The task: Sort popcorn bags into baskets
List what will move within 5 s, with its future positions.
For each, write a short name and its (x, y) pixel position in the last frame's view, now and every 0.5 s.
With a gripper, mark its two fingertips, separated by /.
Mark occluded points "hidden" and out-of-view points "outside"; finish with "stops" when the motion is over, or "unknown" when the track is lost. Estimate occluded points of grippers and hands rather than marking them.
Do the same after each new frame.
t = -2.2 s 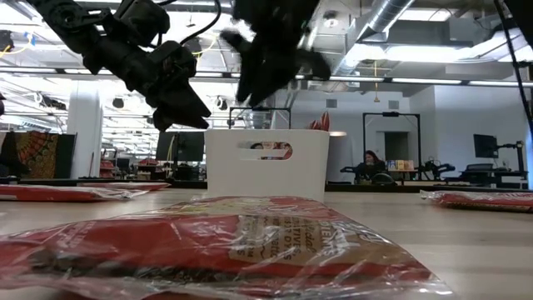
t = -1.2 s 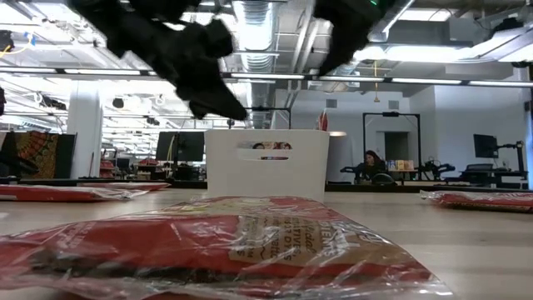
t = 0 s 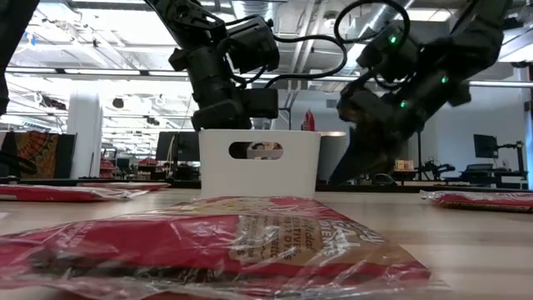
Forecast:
white plastic basket: (259, 166) (256, 166) (253, 167) (253, 167) (253, 167) (253, 167) (250, 166) (245, 166) stops
red popcorn bag: (298, 154) (294, 155) (290, 155) stops
red popcorn bag: (127, 187) (127, 187) (127, 187) (127, 187) (127, 187) (127, 187) (136, 180) (152, 164) (174, 164) (174, 186) (172, 189)
robot's left gripper: (235, 194)/(235, 194) (248, 169)/(248, 169) (251, 164)/(252, 163) (213, 120)/(215, 123) (145, 160)/(154, 164) (139, 172)/(154, 176) (132, 193)/(137, 196) (163, 148)/(164, 148) (196, 76)/(196, 76) (190, 82)/(190, 82) (164, 154)/(166, 157)
robot's right gripper: (329, 179)/(329, 179) (319, 187)/(319, 187) (317, 177)/(317, 178) (317, 177)/(318, 177) (308, 164)/(310, 166) (308, 162)/(311, 170) (308, 162)/(313, 171) (297, 116)/(298, 122) (284, 41)/(283, 42) (268, 50)/(267, 50) (273, 54)/(273, 57)

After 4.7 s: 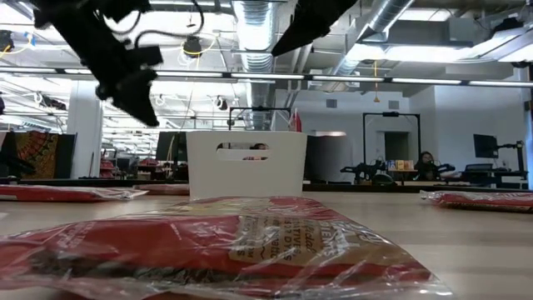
red popcorn bag: (172, 189) (172, 189) (196, 187) (192, 172) (188, 166) (187, 188) (187, 188) (191, 187) (192, 187) (179, 187) (174, 183)
robot's left gripper: (157, 122)/(160, 123) (164, 169)/(165, 177) (159, 204)/(160, 209) (168, 192)/(168, 192) (189, 109)/(189, 109) (174, 113)/(174, 113) (139, 178)/(163, 174) (147, 200)/(168, 199) (159, 198)/(159, 198) (164, 175)/(173, 173) (167, 200)/(188, 195)
robot's right gripper: (272, 53)/(272, 55) (276, 57)/(276, 60) (282, 69)/(281, 72) (285, 70)/(284, 72) (260, 67)/(258, 67) (255, 75)/(257, 77) (267, 77)/(268, 81) (271, 81)/(272, 84) (278, 88)/(278, 90) (278, 88)/(278, 91) (282, 92)/(282, 94)

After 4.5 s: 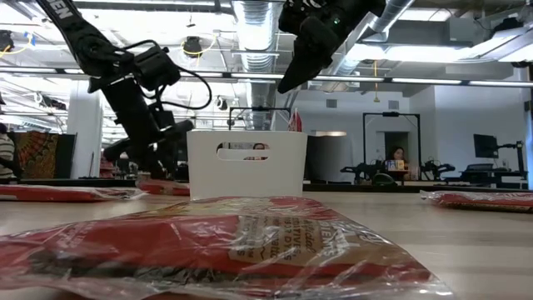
red popcorn bag: (179, 187) (174, 183) (168, 178) (163, 175) (156, 180) (149, 185) (145, 187) (149, 187) (158, 168) (169, 130) (187, 100)
robot's left gripper: (164, 175)/(173, 173) (167, 200)/(188, 195) (175, 201)/(175, 201) (174, 146)/(174, 146) (160, 101)/(160, 101) (144, 144)/(146, 143) (140, 178)/(138, 191) (138, 202)/(138, 205) (156, 170)/(156, 171) (169, 108)/(169, 108) (185, 68)/(185, 68)
robot's right gripper: (278, 88)/(278, 91) (282, 92)/(282, 94) (284, 93)/(284, 95) (258, 74)/(259, 76) (246, 63)/(248, 66) (248, 66)/(249, 67) (253, 74)/(254, 76) (254, 75)/(255, 77) (257, 79)/(258, 80) (246, 61)/(246, 62) (233, 30)/(231, 27)

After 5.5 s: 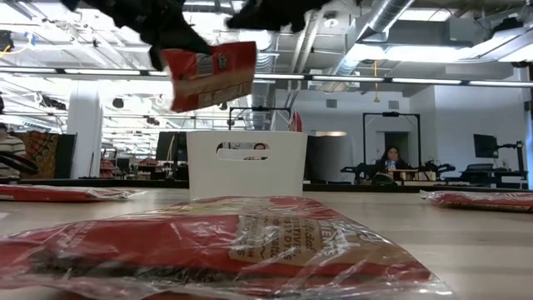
red popcorn bag: (212, 76) (231, 78) (244, 75) (251, 55) (248, 52) (248, 53) (255, 62) (257, 66) (255, 65) (251, 63) (243, 66)
robot's left gripper: (213, 55)/(213, 55) (234, 53)/(234, 53) (226, 25)/(226, 15) (209, 62)/(212, 48) (227, 65)/(226, 57) (229, 62)/(229, 62) (241, 68)/(241, 68) (248, 74)/(248, 74) (245, 71)/(245, 71) (243, 68)/(243, 68) (236, 68)/(240, 68)
robot's right gripper: (229, 29)/(227, 24) (241, 73)/(238, 67) (260, 76)/(259, 76) (264, 50)/(262, 51) (259, 46)/(258, 46) (260, 45)/(256, 47) (263, 13)/(257, 14) (266, 45)/(263, 44) (267, 38)/(260, 35) (268, 45)/(261, 42) (263, 53)/(262, 53)

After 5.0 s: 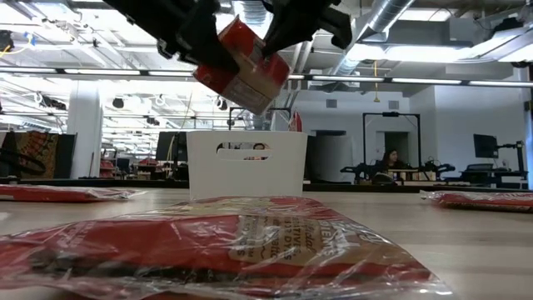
white plastic basket: (246, 166) (246, 166) (246, 166) (246, 166) (253, 166) (259, 167) stops
red popcorn bag: (287, 154) (287, 154) (288, 154) (289, 154) (297, 154) (302, 154) stops
red popcorn bag: (242, 66) (247, 88) (257, 131) (270, 146) (283, 151) (289, 152) stops
robot's left gripper: (234, 67)/(239, 67) (201, 54)/(207, 52) (200, 67)/(208, 65) (201, 70)/(209, 68) (204, 78)/(213, 76) (205, 82)/(215, 79) (205, 82)/(215, 79) (204, 82)/(214, 80) (199, 84)/(208, 81) (139, 118)/(147, 121) (87, 143)/(81, 147)
robot's right gripper: (262, 53)/(262, 52) (263, 69)/(263, 69) (278, 100)/(278, 100) (288, 121)/(287, 121) (299, 128)/(298, 127) (302, 128)/(296, 127) (302, 128)/(291, 126) (311, 108)/(293, 102) (303, 67)/(289, 63) (323, 46)/(317, 50) (335, 89)/(332, 94)

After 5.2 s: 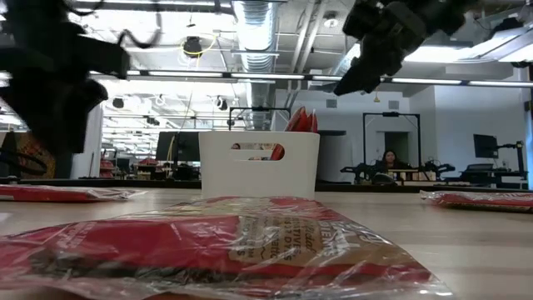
red popcorn bag: (60, 194) (59, 194) (58, 188) (92, 134) (149, 71) (174, 51) (175, 48) (215, 24) (249, 3) (254, 3) (258, 2)
robot's left gripper: (81, 149)/(61, 150) (46, 186)/(16, 197) (32, 198)/(31, 199) (98, 130)/(98, 130) (168, 56)/(168, 56) (186, 36)/(186, 36) (195, 26)/(194, 17) outside outside (211, 14)/outside (222, 6)/outside
robot's right gripper: (336, 86)/(333, 92) (327, 80)/(324, 88) (316, 60)/(313, 69) (296, 32)/(296, 41) outside/(241, 3) (215, 28)/(211, 20) (217, 24)/(217, 23) outside outside outside outside

